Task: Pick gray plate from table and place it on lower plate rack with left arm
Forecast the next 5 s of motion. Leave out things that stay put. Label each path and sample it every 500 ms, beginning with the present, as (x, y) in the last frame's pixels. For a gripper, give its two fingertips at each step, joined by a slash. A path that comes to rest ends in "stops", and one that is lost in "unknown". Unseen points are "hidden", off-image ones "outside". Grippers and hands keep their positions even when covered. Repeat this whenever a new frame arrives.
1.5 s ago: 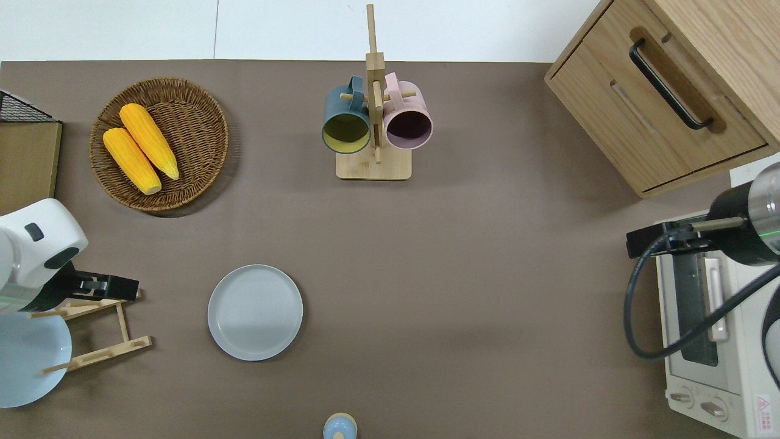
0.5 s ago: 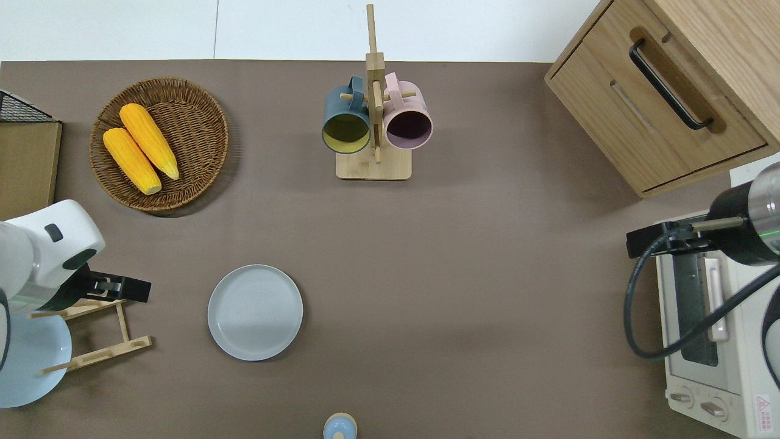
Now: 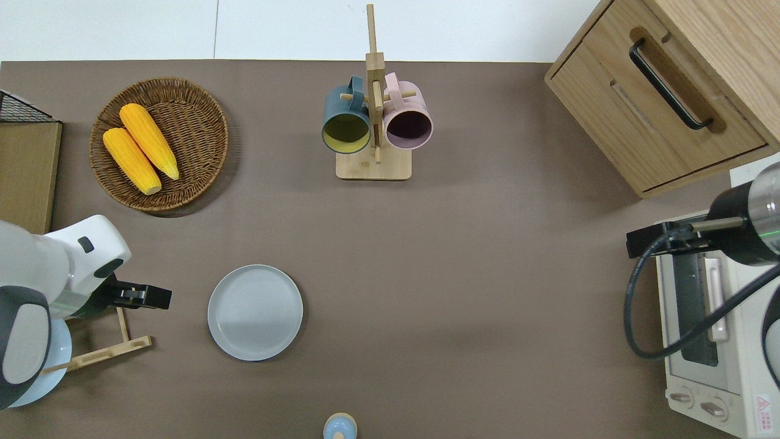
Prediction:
gray plate: (255, 312) (255, 312) (255, 312) (255, 312) (256, 312) (259, 309) (260, 307) (255, 305) (240, 304) (218, 302) (195, 297)
robot's left gripper: (165, 304)/(111, 301) (187, 311)/(138, 309) (218, 317)/(173, 317) (242, 316)/(199, 317) (244, 314)/(204, 315) (228, 313)/(223, 313) (225, 312)/(225, 312) (212, 305)/(212, 305) (203, 307)/(203, 307) (173, 307)/(173, 307) (152, 300)/(152, 300)

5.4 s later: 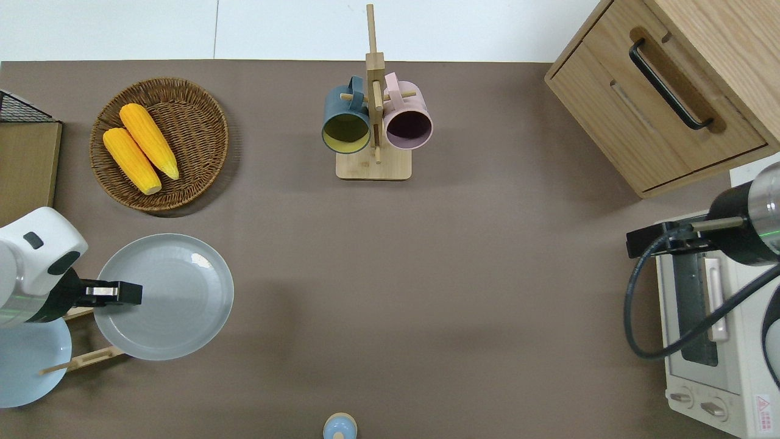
gray plate: (163, 296) (120, 310) (78, 324) (66, 323) (65, 330) (65, 331) (65, 331) (68, 330) (81, 330) (88, 328) (90, 329)
robot's left gripper: (115, 302)/(115, 302) (60, 317)/(60, 317) (13, 337)/(13, 337) (4, 339)/(4, 339) outside outside outside outside (11, 352)/(11, 352) (17, 345)/(17, 345) (25, 337)/(24, 337)

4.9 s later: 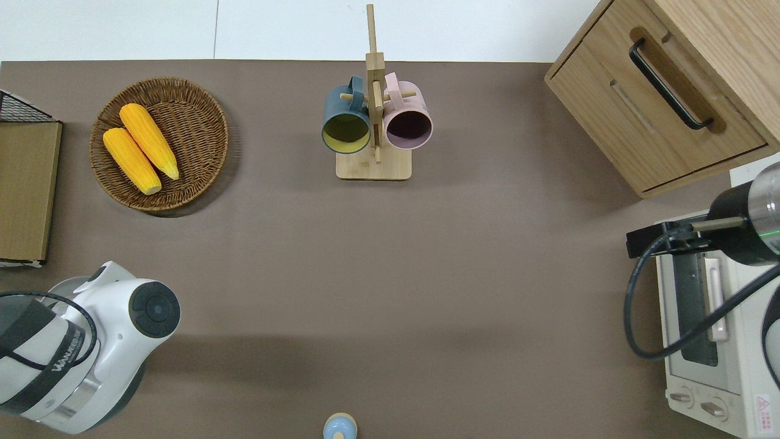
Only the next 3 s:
robot's left gripper: (24, 337)/(24, 337) (39, 334)/(6, 339) (64, 323)/outside (88, 309)/(22, 323) (121, 291)/(56, 308) (142, 292)/(77, 301) (155, 294)/(93, 293)

